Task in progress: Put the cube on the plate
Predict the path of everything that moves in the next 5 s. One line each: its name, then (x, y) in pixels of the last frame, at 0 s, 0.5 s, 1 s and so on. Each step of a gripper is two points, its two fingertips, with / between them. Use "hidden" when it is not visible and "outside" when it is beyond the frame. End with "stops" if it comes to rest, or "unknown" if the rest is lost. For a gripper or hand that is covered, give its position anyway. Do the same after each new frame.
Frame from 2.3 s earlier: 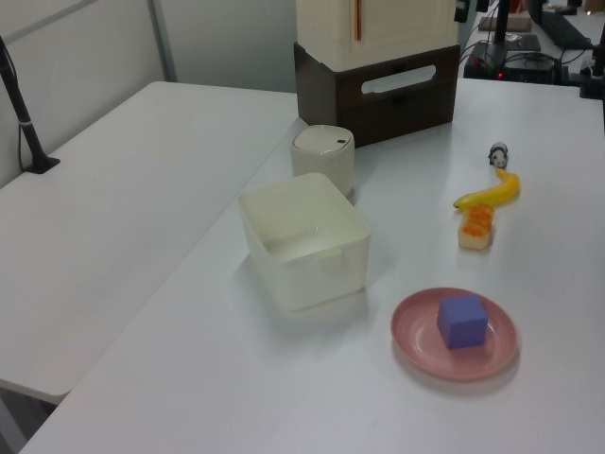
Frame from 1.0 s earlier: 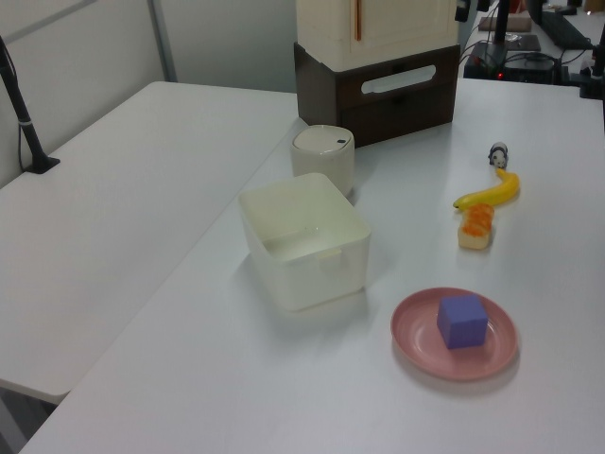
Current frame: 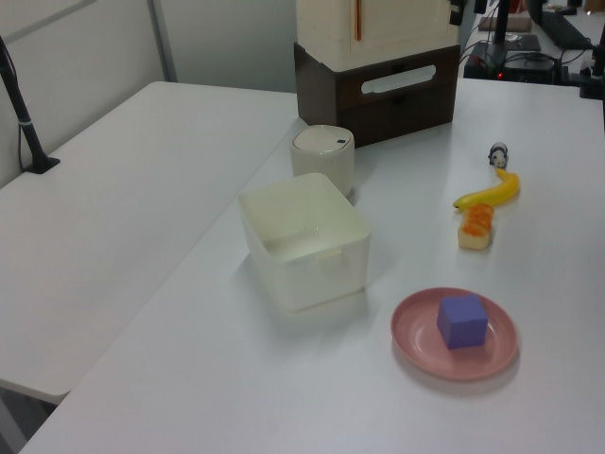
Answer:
gripper: (480, 14)/(457, 25) (484, 12)/(463, 24) (485, 16)/(465, 29) (470, 32)/(454, 47) (458, 90)/(453, 113) (461, 145)/(462, 175) (464, 205)/(466, 243) (473, 246)/(475, 288) (456, 269)/(457, 311) (461, 289)/(465, 331) (470, 293)/(476, 337)

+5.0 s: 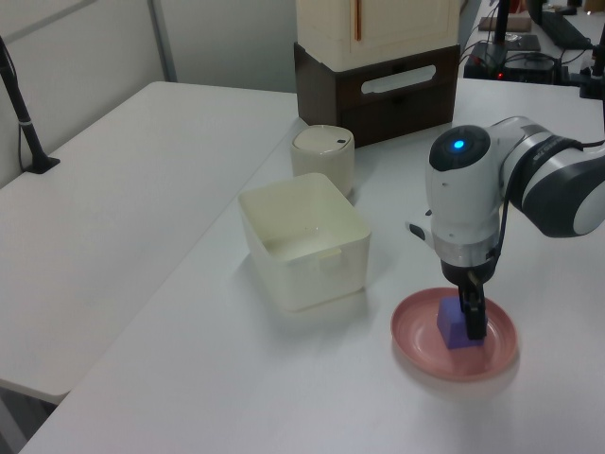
purple cube: (462, 322) (461, 314) (453, 306) (444, 276) (450, 286) (476, 327) stops
gripper: (470, 293)/(476, 337) (467, 301)/(473, 334) (462, 301)/(467, 327) (451, 269)/(454, 295) (457, 276)/(461, 304) (458, 270)/(463, 313) (438, 203)/(430, 237) (449, 95)/(434, 116) (481, 32)/(463, 48) (486, 27)/(469, 42) (499, 12)/(480, 25)

